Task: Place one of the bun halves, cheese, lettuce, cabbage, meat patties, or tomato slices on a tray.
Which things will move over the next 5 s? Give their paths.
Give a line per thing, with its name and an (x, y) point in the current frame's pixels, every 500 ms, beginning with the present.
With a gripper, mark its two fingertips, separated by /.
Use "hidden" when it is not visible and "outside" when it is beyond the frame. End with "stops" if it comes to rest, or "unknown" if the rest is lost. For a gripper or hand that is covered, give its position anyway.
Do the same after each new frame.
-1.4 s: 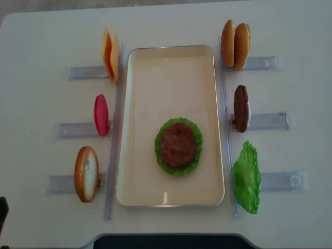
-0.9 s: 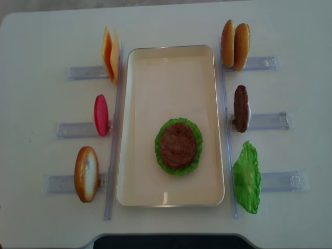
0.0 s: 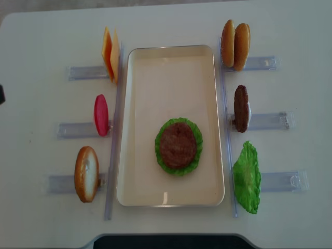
black robot gripper: (0, 109)/(4, 100) (19, 75)/(27, 68) (38, 41)/(51, 35) (50, 22)/(66, 17) (81, 27)/(98, 23) (100, 31)/(117, 28) (103, 38)/(119, 35) (105, 45)/(121, 43) (107, 50)/(122, 48) (108, 55)/(121, 54) (108, 55)/(117, 55)

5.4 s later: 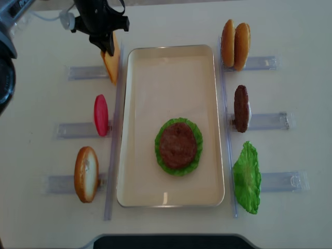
orange cheese slice: (112, 56) (95, 23) (82, 26) (63, 72) (44, 118) (92, 117) (129, 115) (147, 108) (166, 102) (168, 111) (169, 117)
black robot gripper: (106, 53)/(112, 56) (89, 20)/(95, 22) (75, 21)/(80, 23) (56, 73)/(61, 72) (36, 124)/(41, 122) (86, 123)/(90, 121) (122, 120)/(127, 118) (139, 113)/(143, 111) (156, 106)/(160, 104) (157, 115)/(161, 113) (158, 120)/(162, 118)

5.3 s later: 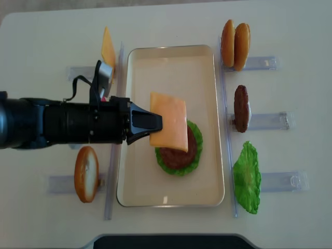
orange cheese slice: (169, 121) (170, 132) (170, 135) (171, 135) (173, 136) (175, 137) (176, 136) (176, 133) (177, 130) (175, 131) (174, 134)
black robot gripper: (158, 125)/(162, 122) (160, 134)/(164, 132) (161, 137)/(165, 135) (162, 137)/(166, 135) (164, 138)/(168, 137) (166, 140)/(170, 138) (167, 139)/(171, 137) (167, 136)/(172, 134) (167, 133)/(172, 131) (164, 134)/(173, 129) (160, 138)/(171, 131)

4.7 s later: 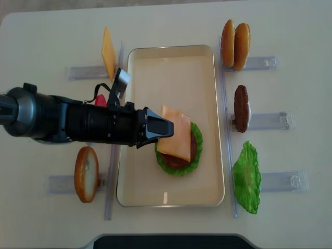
orange cheese slice: (174, 133) (173, 135) (172, 138) stops
black robot gripper: (162, 134)/(174, 129) (159, 140)/(170, 133) (155, 146)/(165, 136) (143, 142)/(154, 133) (122, 125)/(135, 119) (96, 112)/(111, 109) (43, 120)/(63, 115) (15, 141)/(34, 131) (18, 178)/(28, 158) (20, 215)/(22, 185) (15, 234)/(12, 190)

